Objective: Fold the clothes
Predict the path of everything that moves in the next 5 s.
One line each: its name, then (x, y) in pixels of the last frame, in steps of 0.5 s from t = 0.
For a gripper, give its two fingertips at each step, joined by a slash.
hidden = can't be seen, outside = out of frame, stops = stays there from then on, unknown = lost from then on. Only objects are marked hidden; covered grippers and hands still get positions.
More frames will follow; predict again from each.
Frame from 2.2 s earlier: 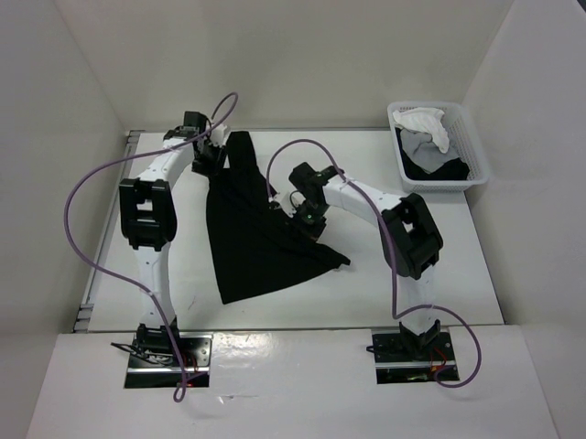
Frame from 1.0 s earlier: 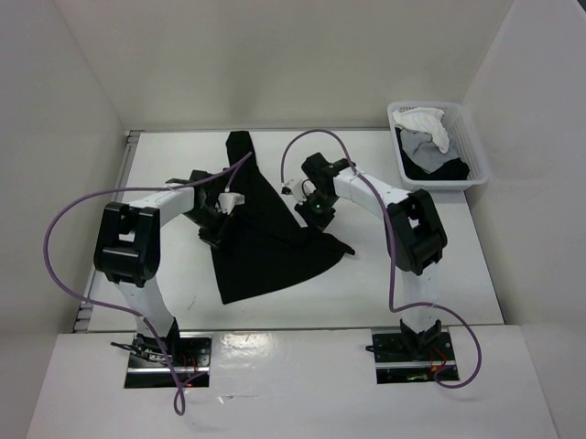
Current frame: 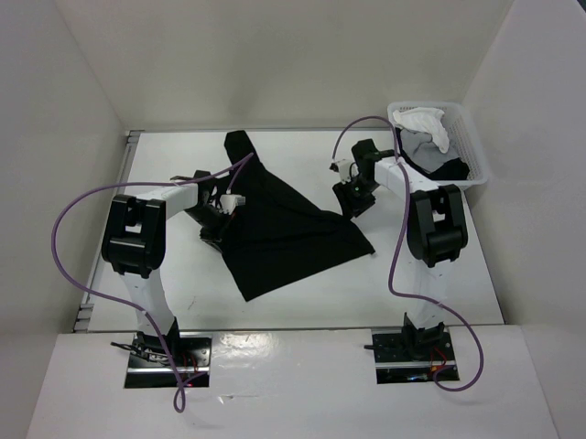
robot's left gripper: (228, 254)/(228, 254) (228, 254)/(228, 254) (226, 253)/(226, 253) (225, 249)/(225, 249) (224, 249)/(224, 249) (222, 249)/(222, 249) (219, 250)/(219, 250) (213, 251)/(213, 251) stops
robot's right gripper: (345, 221)/(355, 216) (349, 222)/(357, 218) (350, 221)/(353, 219) (345, 224)/(353, 219) (345, 224)/(349, 221) (348, 226)/(348, 226) (357, 221)/(357, 221) (363, 211)/(363, 211) (354, 207)/(362, 202) (351, 225)/(358, 220) (348, 235)/(354, 231)

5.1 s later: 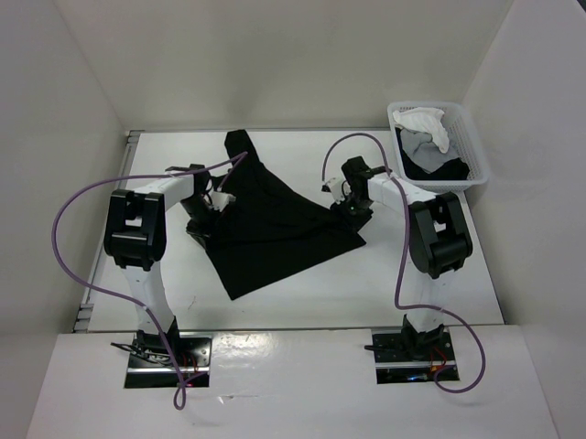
black tank top: (267, 227) (267, 227) (267, 227) (269, 227) (267, 224) (261, 217) stops
robot's left gripper: (209, 250)/(209, 250) (207, 250)/(207, 250) (205, 249)/(205, 249) (204, 249)/(204, 249) (203, 239)/(203, 239) (209, 208)/(209, 208) (186, 196)/(205, 199) (189, 248)/(192, 249) (189, 247)/(193, 248) (187, 247)/(199, 247) (199, 246)/(207, 247)
robot's right gripper: (349, 236)/(354, 232) (356, 239)/(356, 239) (367, 239)/(367, 239) (377, 242)/(380, 241) (375, 239)/(381, 236) (371, 237)/(382, 232) (355, 239)/(365, 232) (335, 243)/(335, 243) (321, 248)/(321, 248) (313, 237)/(313, 237) (314, 236)/(314, 236)

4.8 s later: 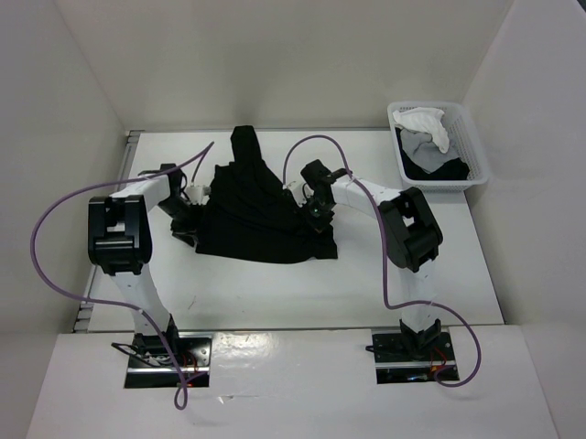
black tank top: (259, 213) (262, 214) (261, 215) (261, 215) (261, 215) (259, 203) (255, 179) (252, 157) (255, 144) (257, 131) (252, 132)
robot's left gripper: (195, 245)/(205, 245) (205, 250)/(205, 250) (204, 250)/(204, 250) (204, 250)/(204, 250) (204, 250)/(204, 250) (204, 250)/(204, 250) (201, 220)/(201, 220) (174, 126)/(174, 126) (142, 130)/(142, 130) (110, 75)/(110, 75) (125, 64)/(125, 64)
robot's right gripper: (313, 236)/(313, 236) (314, 235)/(314, 235) (337, 229)/(346, 223) (339, 251)/(348, 245) (337, 255)/(346, 249) (336, 254)/(340, 252) (333, 232)/(333, 232) (347, 141)/(347, 141) (360, 122)/(360, 122) (390, 52)/(390, 52) (369, 40)/(369, 40)

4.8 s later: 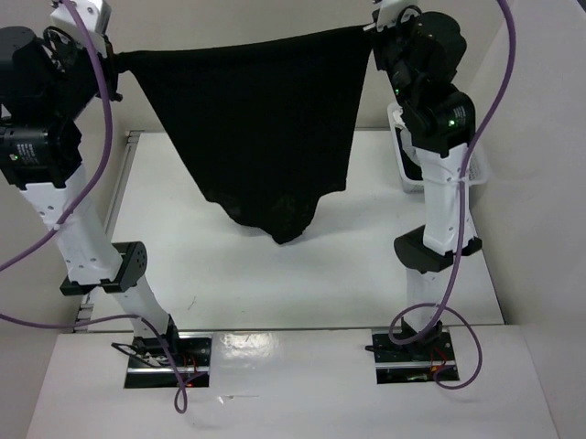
black tank top: (258, 123) (243, 139) (241, 153) (249, 164) (248, 126) (248, 119) (252, 151) (256, 150) (261, 131) (270, 155) (274, 162)
robot's left gripper: (121, 56)/(121, 56) (100, 77)/(100, 77) (77, 80)/(77, 80) (125, 51)/(125, 51) (126, 45)/(126, 45) (98, 61)/(98, 61) (98, 64)/(98, 64) (146, 57)/(146, 57) (141, 47)/(141, 47) (199, 134)/(199, 134) (163, 133)/(163, 133)
robot's right gripper: (383, 25)/(383, 25) (351, 59)/(351, 59) (411, 46)/(411, 46) (358, 44)/(358, 44) (361, 30)/(361, 30) (372, 37)/(372, 37) (389, 32)/(389, 32) (355, 38)/(355, 38) (358, 28)/(358, 28) (342, 99)/(342, 99) (354, 83)/(354, 83)

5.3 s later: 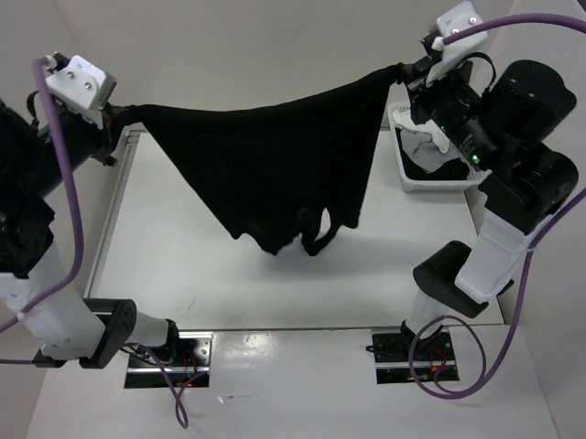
black tank top: (275, 157) (259, 186) (266, 142) (263, 129) (262, 151) (272, 186) (269, 199) (268, 203) (268, 206) (267, 209) (265, 213)
robot's left gripper: (131, 109)/(131, 109) (128, 101)/(128, 101) (173, 77)/(173, 77) (141, 44)/(141, 44) (200, 163)/(200, 163) (194, 207)/(194, 207) (176, 230)/(176, 230) (177, 231)/(177, 231) (174, 233)/(174, 233) (170, 240)/(170, 240) (165, 243)/(165, 243)
robot's right gripper: (400, 67)/(400, 67) (379, 66)/(379, 66) (354, 55)/(354, 55) (373, 21)/(373, 21) (344, 106)/(344, 106) (345, 184)/(345, 184) (396, 189)/(396, 189) (378, 190)/(378, 190) (366, 208)/(366, 208) (370, 225)/(370, 225) (364, 239)/(364, 239)

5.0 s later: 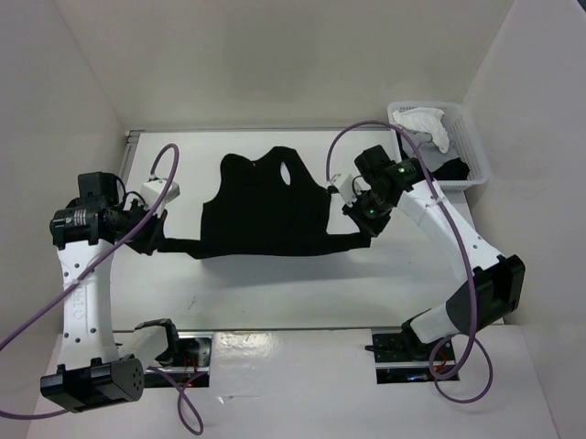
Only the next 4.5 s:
black tank top: (266, 213) (264, 218) (263, 215) (261, 203) (261, 197) (263, 201) (263, 210) (262, 211) (259, 202) (260, 198)
robot's left gripper: (165, 243)/(165, 243) (164, 254)/(164, 254) (159, 235)/(159, 235) (153, 202)/(153, 202) (149, 199)/(149, 199) (150, 212)/(150, 212) (155, 220)/(155, 220) (158, 200)/(158, 200) (165, 171)/(165, 171) (172, 167)/(172, 167)
robot's right gripper: (365, 237)/(365, 237) (363, 255)/(363, 255) (357, 221)/(357, 221) (349, 181)/(349, 181) (362, 167)/(362, 167) (365, 174)/(365, 174) (366, 181)/(366, 181) (357, 169)/(357, 169) (344, 145)/(344, 145) (343, 144)/(343, 144)

